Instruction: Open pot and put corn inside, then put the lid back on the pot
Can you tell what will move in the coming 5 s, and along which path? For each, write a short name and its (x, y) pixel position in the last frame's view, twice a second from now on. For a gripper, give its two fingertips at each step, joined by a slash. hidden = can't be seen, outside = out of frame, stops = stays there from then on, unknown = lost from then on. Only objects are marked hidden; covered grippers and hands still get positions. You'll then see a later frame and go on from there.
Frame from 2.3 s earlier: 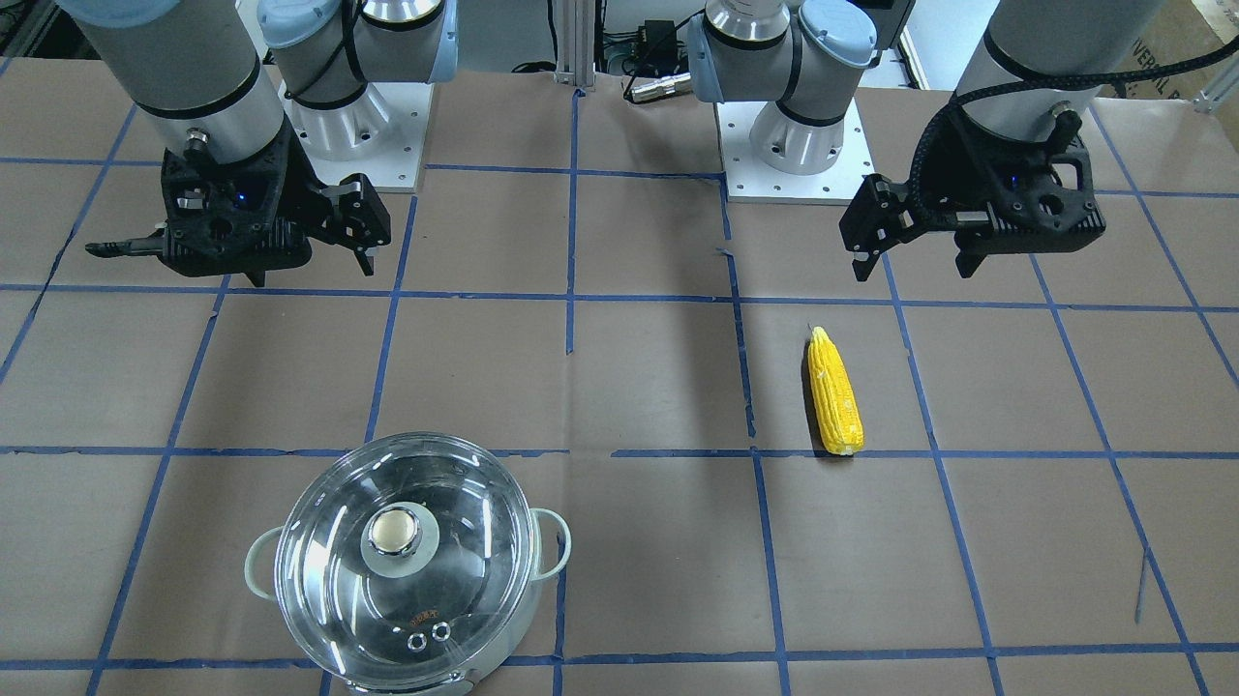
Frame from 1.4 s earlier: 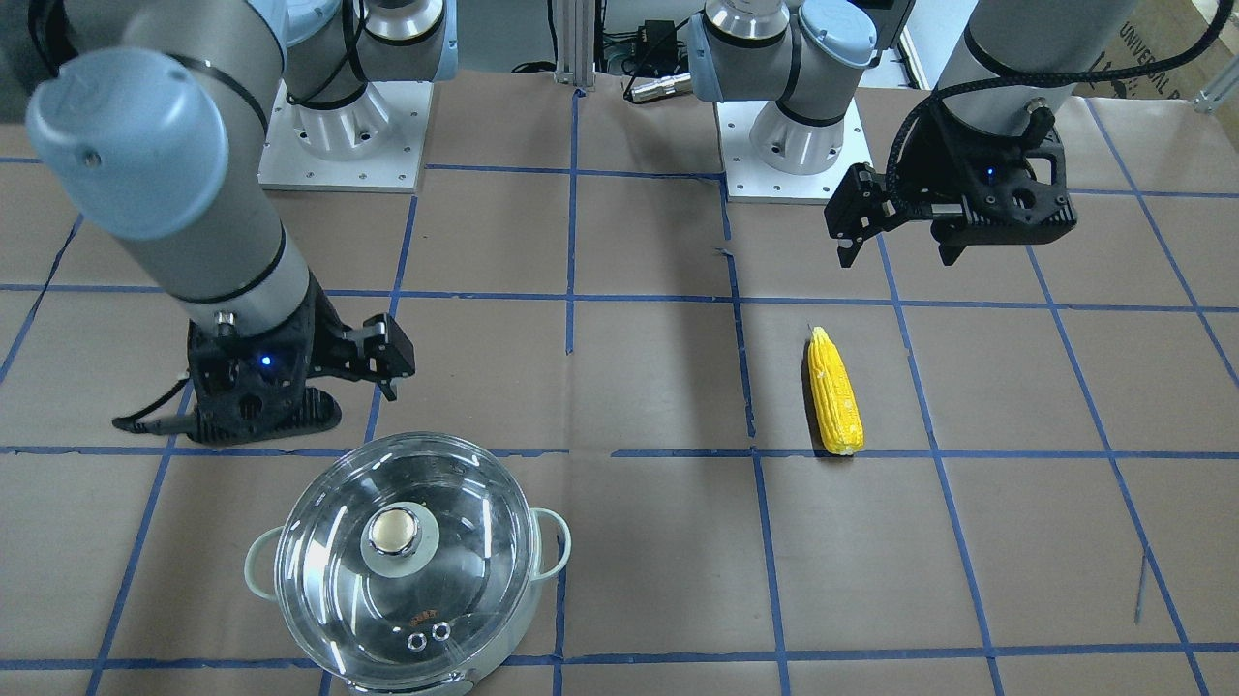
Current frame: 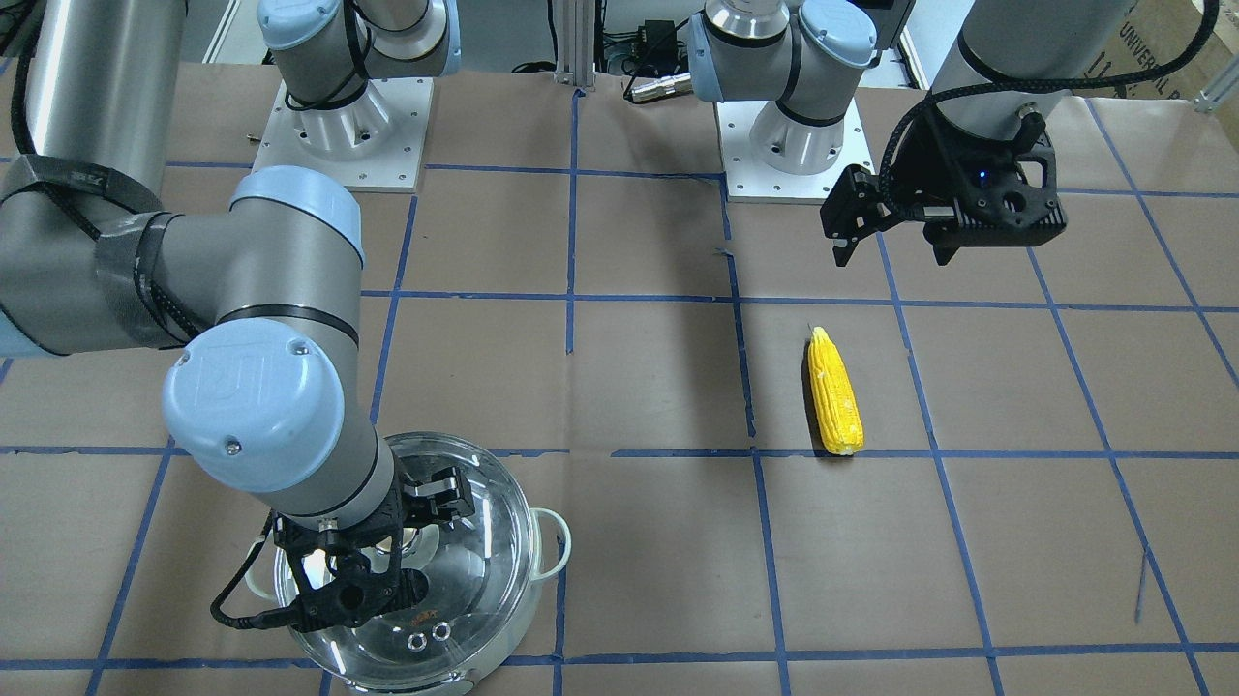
glass pot lid: (407, 557) (400, 546) (391, 528) (354, 456) (317, 384) (296, 341) (301, 337) (305, 321) (309, 304) (311, 288) (306, 292)
yellow corn cob: (834, 392) (834, 392) (834, 392) (834, 392) (834, 392) (834, 392) (834, 393) (832, 395) (800, 414) (724, 456) (592, 508)
robot's left gripper: (933, 259)/(842, 260) (933, 259)/(841, 261) (934, 260)/(842, 261) (933, 259)/(841, 261) (919, 291)/(834, 289) (891, 369)/(820, 363) (873, 412)/(809, 404) (862, 419)/(819, 414) (835, 436)/(802, 434) (747, 485)/(720, 481) (601, 550)/(573, 547)
robot's right gripper: (443, 520)/(354, 541) (430, 523)/(371, 537) (404, 492)/(350, 503) (322, 380)/(263, 391) (308, 313)/(249, 323) (317, 301)/(258, 310) (318, 305)/(260, 315) (319, 297)/(262, 307) (331, 255)/(276, 264) stops

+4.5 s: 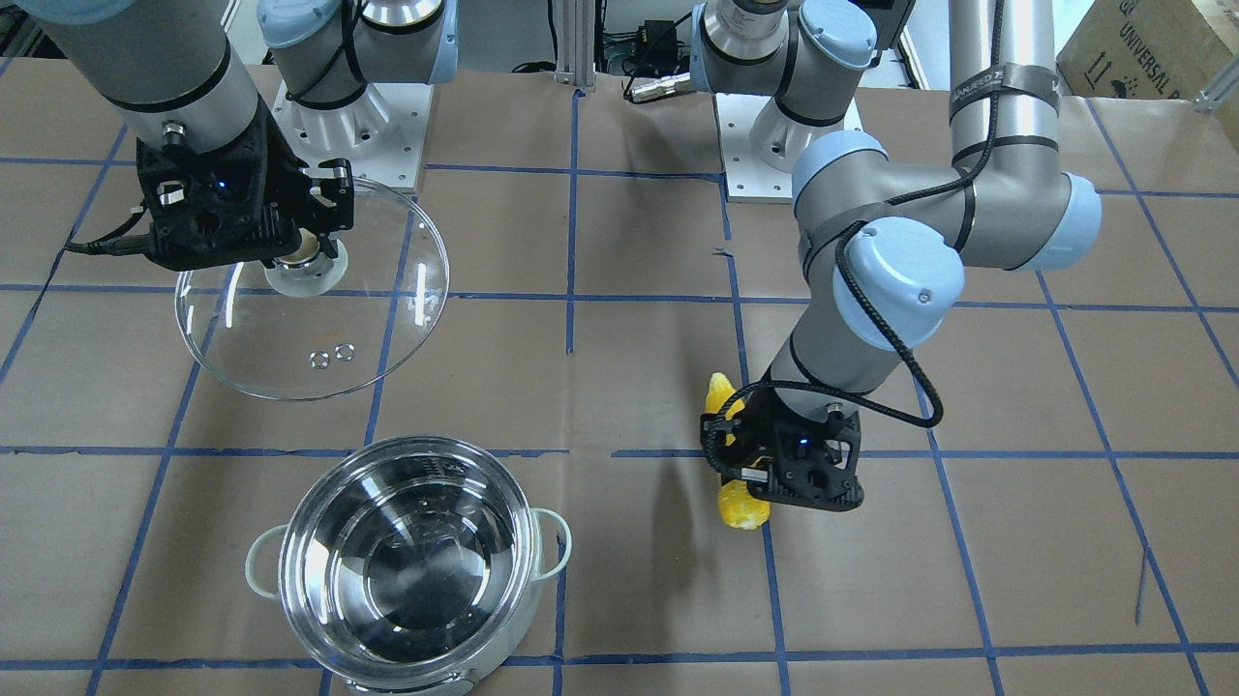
glass pot lid: (312, 288) (306, 292) (301, 295) (298, 308) (296, 322) (315, 383) (365, 510) (396, 549) stops
yellow corn cob: (732, 452) (600, 505) (469, 558) (443, 572) (437, 580) stops
robot's left gripper: (756, 481)/(727, 478) (610, 547)/(582, 544) (487, 579)/(461, 577) (482, 582)/(420, 577) (579, 578)/(482, 569) (776, 507)/(678, 502) (905, 342)/(808, 339) (931, 273)/(833, 270) (953, 268)/(854, 264) stops
robot's right gripper: (330, 250)/(276, 259) (328, 255)/(273, 264) (320, 257)/(265, 265) (314, 255)/(259, 263) (313, 257)/(257, 264) (326, 335)/(269, 345) (387, 471)/(330, 487) (417, 520)/(364, 537) stops

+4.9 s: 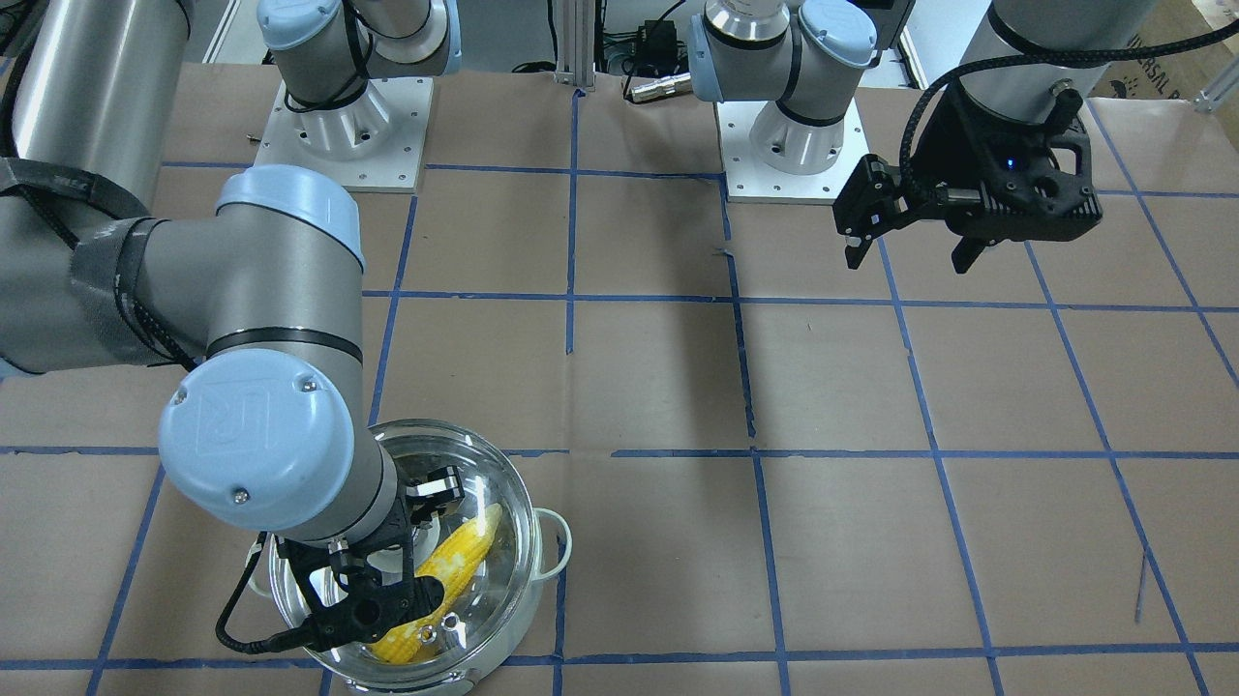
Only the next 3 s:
robot's right gripper: (422, 517)/(370, 533) (423, 520)/(372, 536) (424, 524)/(373, 541) (430, 527)/(365, 547) (399, 451)/(329, 471) (374, 295)/(310, 309) (390, 261)/(307, 275)

